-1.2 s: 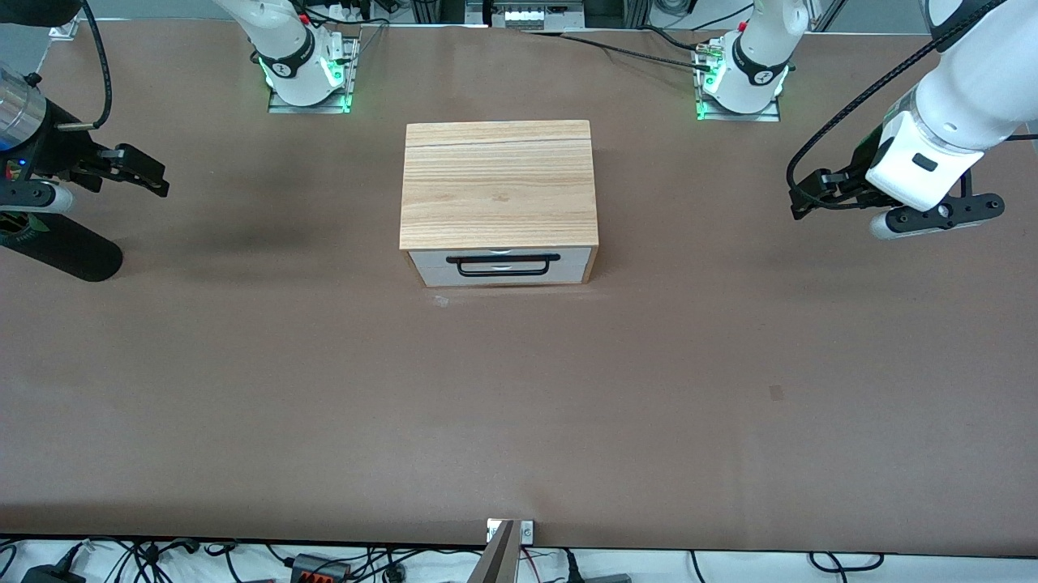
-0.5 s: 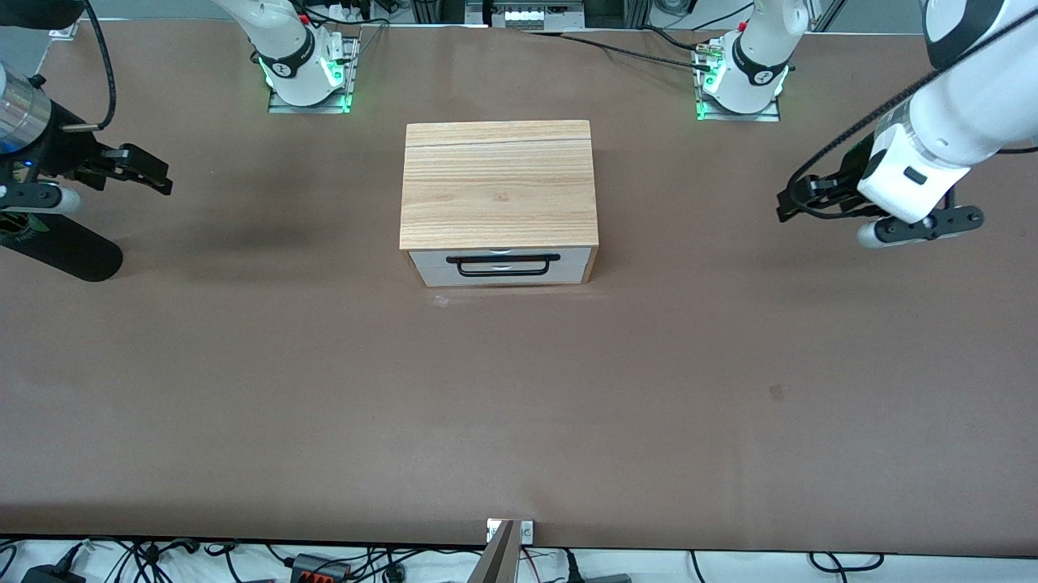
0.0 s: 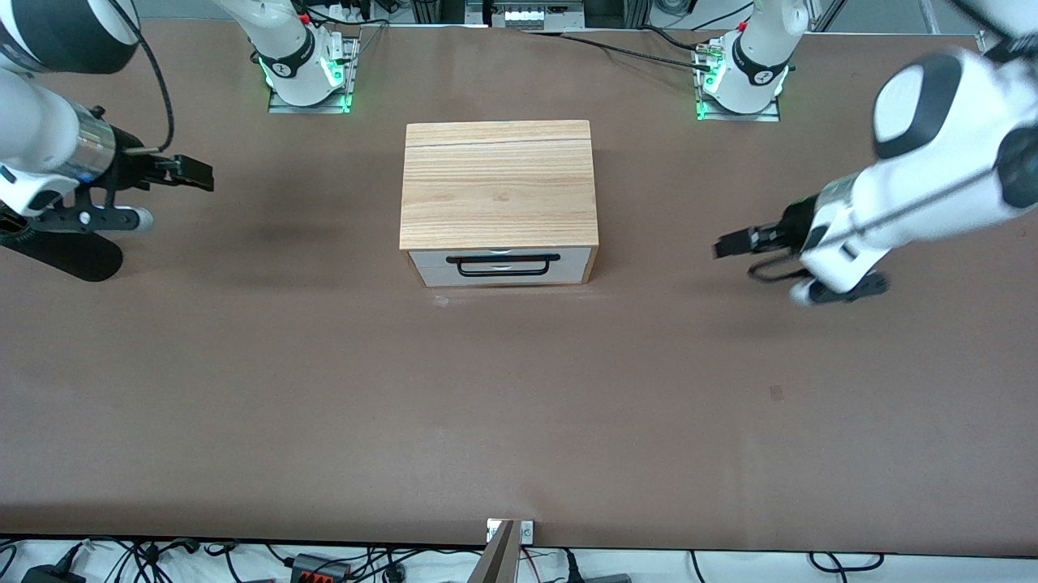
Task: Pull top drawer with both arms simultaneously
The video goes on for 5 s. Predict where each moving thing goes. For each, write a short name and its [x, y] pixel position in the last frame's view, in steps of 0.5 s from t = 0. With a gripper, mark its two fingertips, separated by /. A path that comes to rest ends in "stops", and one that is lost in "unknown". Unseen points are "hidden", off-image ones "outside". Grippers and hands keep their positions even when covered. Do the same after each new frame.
white-fronted wooden drawer with black handle: [498, 204] [498, 204] [498, 204] [498, 204] [498, 204] [498, 204] [498, 204] [498, 204] [498, 205] [498, 214] [498, 235]
robot's left gripper: [718, 250]/[765, 244] [613, 279]/[648, 284] [594, 295]/[609, 307] [544, 276]/[552, 290] [537, 271]/[543, 283] [533, 265]/[536, 273] [528, 266]/[529, 271] [523, 264]/[524, 267] [522, 265]/[523, 267] [522, 275]/[522, 277] [521, 300]/[521, 302]
robot's right gripper: [150, 184]/[207, 185] [234, 226]/[281, 222] [349, 259]/[384, 247] [401, 287]/[416, 267] [438, 290]/[445, 268] [453, 279]/[457, 263] [461, 274]/[464, 263] [464, 269]/[465, 265] [463, 269]/[464, 266] [463, 280]/[463, 276] [460, 304]/[461, 300]

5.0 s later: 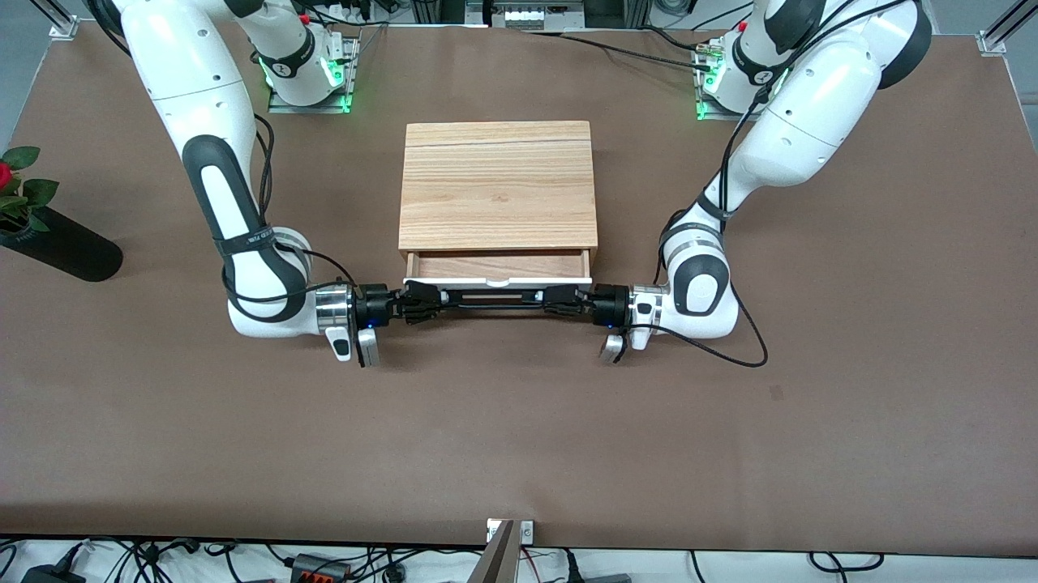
robot's left gripper: [521, 298]/[521, 300] [519, 315]/[520, 317] [523, 318]/[524, 323] [559, 349]/[564, 364] [605, 363]/[616, 384] [676, 336]/[699, 354] [756, 301]/[806, 318] [839, 258]/[906, 268] [826, 243]/[891, 248] [824, 215]/[888, 218] [819, 215]/[882, 218]
robot's right gripper: [460, 303]/[461, 299] [458, 318]/[459, 314] [419, 348]/[420, 333] [389, 347]/[399, 330] [322, 333]/[353, 315] [204, 294]/[254, 287] [46, 245]/[114, 247] [47, 226]/[108, 229] [53, 203]/[113, 207] stops

